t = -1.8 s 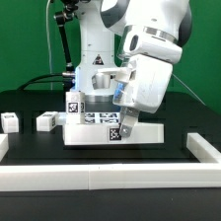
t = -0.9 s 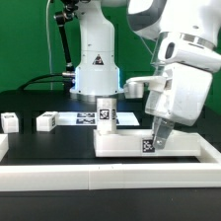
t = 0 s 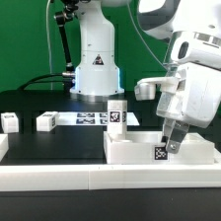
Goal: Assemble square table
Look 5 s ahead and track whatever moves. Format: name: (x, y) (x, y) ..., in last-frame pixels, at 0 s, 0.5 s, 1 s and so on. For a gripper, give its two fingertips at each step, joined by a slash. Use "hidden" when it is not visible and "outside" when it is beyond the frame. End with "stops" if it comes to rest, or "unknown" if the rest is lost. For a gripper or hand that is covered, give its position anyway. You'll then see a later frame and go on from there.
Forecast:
white square tabletop: (158, 147) (158, 147) (157, 147) (154, 145) stops
gripper: (171, 151)/(168, 149) (172, 153)/(163, 148) (167, 158)/(161, 151) (170, 155)/(164, 148) (159, 145)/(154, 139) (126, 113)/(127, 111) (110, 112)/(127, 113) (90, 109)/(120, 113) (72, 104)/(111, 111) (50, 106)/(87, 113) (34, 102)/(67, 107)

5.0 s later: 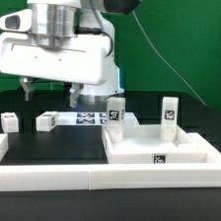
gripper: (34, 102)/(67, 107) (21, 103)/(51, 107) (17, 105)/(46, 109) (17, 108)/(46, 112) (24, 110)/(54, 109) (24, 110)/(52, 112) (22, 113)/(50, 115) (23, 113)/(51, 116) (26, 115)/(54, 118) (28, 117)/(55, 119) (32, 119)/(59, 121)

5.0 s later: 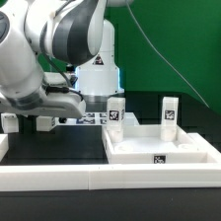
white table leg: (48, 121) (48, 121) (48, 121) (48, 121) (48, 107) (41, 105) (41, 108) (40, 110) (41, 111) (60, 110) (82, 105)
gripper: (32, 119)/(59, 121) (33, 119)/(59, 121) (37, 121)/(56, 122) (40, 121)/(52, 122) (41, 108)/(54, 109) (34, 104)/(48, 105) (37, 105)/(52, 107) (32, 108)/(47, 109) (46, 105)/(62, 107) (47, 105)/(64, 108) (73, 97)/(90, 99)

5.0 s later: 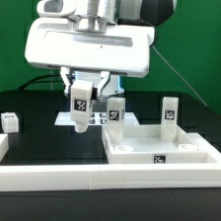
white table leg: (82, 105) (109, 107) (133, 109) (148, 111) (181, 111) (184, 110) (189, 108) (190, 109) (191, 116) (191, 121) (192, 122)
gripper: (73, 97)/(90, 99) (78, 98)/(96, 100) (134, 103)/(151, 103) (139, 103)/(156, 103) (171, 104)/(189, 104) (176, 103)/(194, 103) (179, 98)/(197, 98) (182, 101)/(200, 101) (184, 107)/(201, 107) (184, 111)/(201, 111) (184, 113)/(201, 113)

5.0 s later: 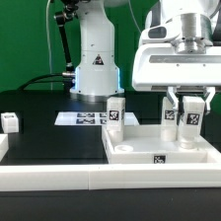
white table leg: (192, 122) (192, 124) (192, 126) (193, 127) (194, 127) (194, 127) (194, 127) (194, 127) (192, 127) (190, 127) (189, 127)
gripper: (184, 113)/(201, 113) (185, 118)/(202, 118) (185, 119)/(202, 119) (179, 120)/(206, 121) (173, 119)/(211, 121) (173, 109)/(212, 110) (168, 114)/(206, 115) (172, 113)/(211, 113) (171, 114)/(210, 115) (180, 114)/(198, 115) (180, 114)/(198, 116)

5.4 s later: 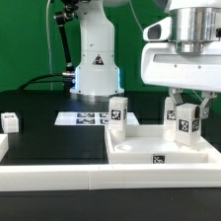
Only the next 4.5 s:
gripper: (184, 114)/(199, 117) (187, 115)/(197, 118) (189, 115)/(193, 118) (186, 114)/(199, 121) (179, 114)/(206, 120) (179, 114)/(218, 116) (174, 114)/(215, 114) (172, 114)/(213, 114) (172, 114)/(213, 114) (183, 114)/(201, 114)

